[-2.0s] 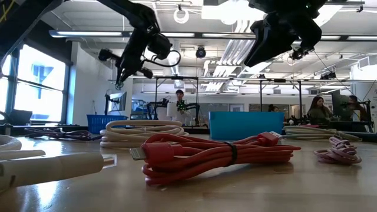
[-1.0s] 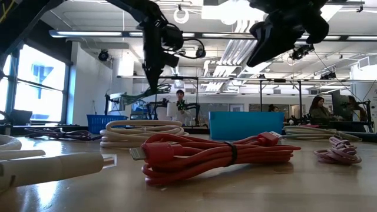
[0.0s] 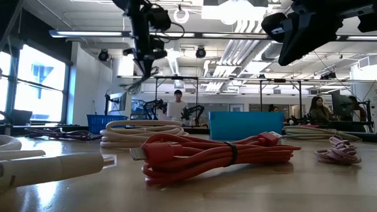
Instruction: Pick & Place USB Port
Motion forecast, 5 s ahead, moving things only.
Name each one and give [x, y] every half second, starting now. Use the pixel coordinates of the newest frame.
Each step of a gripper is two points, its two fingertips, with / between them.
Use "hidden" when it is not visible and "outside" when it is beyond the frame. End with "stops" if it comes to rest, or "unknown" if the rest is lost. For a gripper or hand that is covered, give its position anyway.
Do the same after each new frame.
green cable bundle: [138, 82] [134, 99] [121, 97] [118, 100] [112, 105] [108, 114] [111, 118] [111, 118] [111, 118] [111, 118] hidden
robot's left gripper: [148, 79]/[148, 79] [145, 83]/[145, 83] [131, 79]/[131, 79] [125, 82]/[126, 83] [118, 89]/[119, 89] [116, 100]/[116, 100] [118, 111]/[122, 112] [125, 105]/[130, 106] [115, 103]/[119, 105] [109, 109]/[113, 111] [122, 123]/[126, 124]
robot's right gripper: [281, 64]/[281, 64] [304, 85]/[304, 85] [304, 93]/[304, 93] [312, 93]/[312, 93] [318, 92]/[318, 92] [327, 89]/[326, 89] [328, 89]/[328, 89] [329, 89]/[329, 89] [331, 90]/[330, 90] [334, 90]/[333, 90] [334, 90]/[334, 90]

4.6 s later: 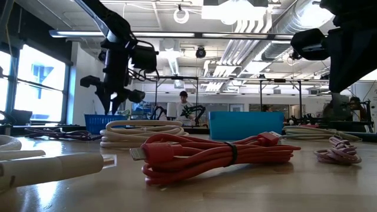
blue mesh basket: [105, 124] [116, 124] [127, 124] [134, 124] [137, 125] [139, 125] [139, 125] [139, 125] [139, 125] [140, 125] [145, 125]
robot's left gripper: [108, 112]/[113, 114] [125, 124]/[130, 125] [132, 124]/[136, 125] [147, 121]/[152, 121] [152, 119]/[156, 119] [160, 114]/[164, 114] [164, 81]/[166, 83] [128, 82]/[130, 83] [117, 116]/[119, 118] [124, 123]/[127, 125] [133, 133]/[136, 135]
robot's right gripper: [334, 90]/[334, 90] [334, 90]/[334, 90] [335, 90]/[335, 90] [335, 90]/[334, 90] [335, 90]/[334, 90] [337, 90]/[336, 90] [346, 92]/[346, 92] [352, 91]/[352, 91] stops

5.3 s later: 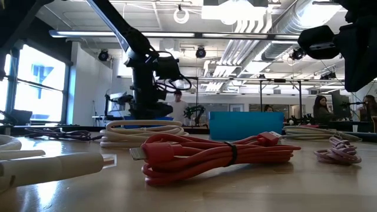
grey-white cable bundle: [320, 134] [320, 134] [320, 134] [320, 134] [320, 134] [320, 134] [320, 134] [323, 134] [319, 120] [278, 75] [242, 96]
robot's left gripper: [144, 129]/[147, 131] [149, 130]/[152, 131] [175, 90]/[176, 92] [157, 76]/[154, 78] [141, 64]/[138, 66] [129, 27]/[126, 29] [118, 7]/[115, 9] [114, 13]/[110, 16] [105, 39]/[102, 42] [115, 50]/[111, 54] [122, 50]/[118, 54]
robot's right gripper: [351, 89]/[351, 89] [351, 90]/[351, 90] [317, 86]/[316, 86] [276, 73]/[272, 72] [312, 95]/[311, 94] [321, 115]/[321, 113] [327, 134]/[327, 130] [319, 144]/[319, 142] [318, 126]/[318, 125] [275, 77]/[276, 77] [242, 93]/[242, 93]

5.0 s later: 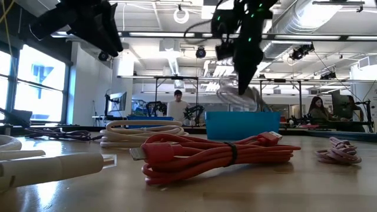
pink cable bundle: [338, 152] [338, 152] [338, 152] [338, 152] [338, 152] [338, 152] [333, 142] [310, 91] [287, 40] [269, 9] [261, 7]
robot's left gripper: [122, 50]/[118, 54] [121, 50]/[117, 54] [124, 48]/[120, 52] [152, 30]/[148, 34] [173, 1]/[168, 2] outside outside outside outside outside outside
robot's right gripper: [242, 93]/[242, 93] [239, 105]/[238, 105] [262, 54]/[249, 61] [302, 41]/[269, 46] outside/[318, 91] outside/[326, 129] [368, 169]/[324, 155] [307, 155]/[304, 154] [270, 59]/[269, 59] outside outside

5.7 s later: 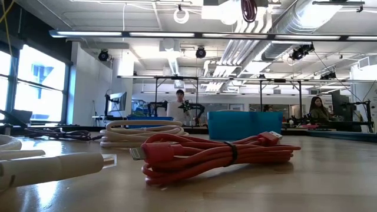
pink cable bundle: [249, 5] [219, 6] [189, 7] [160, 9] [159, 41] [158, 73] [157, 100] [151, 105] hidden hidden hidden
robot's left gripper: outside outside outside [172, 2]/[172, 3] [157, 70]/[157, 70] [165, 91]/[165, 91] [166, 100]/[166, 101] [160, 104]/[159, 104] [156, 102]/[155, 103] [158, 70]/[158, 68] [143, 78]/[141, 75]
robot's right gripper: outside outside [259, 2]/outside [303, 25]/[292, 24] [294, 25]/[287, 23] [295, 50]/[288, 44] [295, 71]/[288, 64] [295, 72]/[288, 65] [294, 72]/[288, 65] [292, 71]/[285, 64] [294, 73]/[287, 67]

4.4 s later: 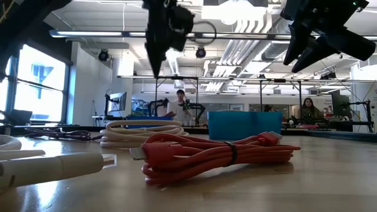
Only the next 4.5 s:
cream coiled cable: [144, 134] [144, 134] [144, 134] [144, 134] [148, 119] [154, 112] [181, 99] [213, 84] [233, 92] [243, 114]
robot's left gripper: [156, 77]/[155, 75] [149, 71]/[148, 68] [144, 117]/[141, 115] [154, 127]/[151, 127] [150, 146]/[149, 146] [163, 125]/[162, 126] [191, 76]/[191, 76] [225, 59]/[225, 60] [235, 94]/[235, 95] [235, 87]/[237, 89]
robot's right gripper: [293, 71]/[286, 64] [294, 73]/[287, 67] [295, 74]/[287, 68] [293, 73]/[286, 67] [293, 73]/[286, 68] [293, 73]/[285, 67] [292, 63]/[287, 56] [304, 14]/[300, 12] [308, 9]/[304, 7] [310, 11]/[305, 9]

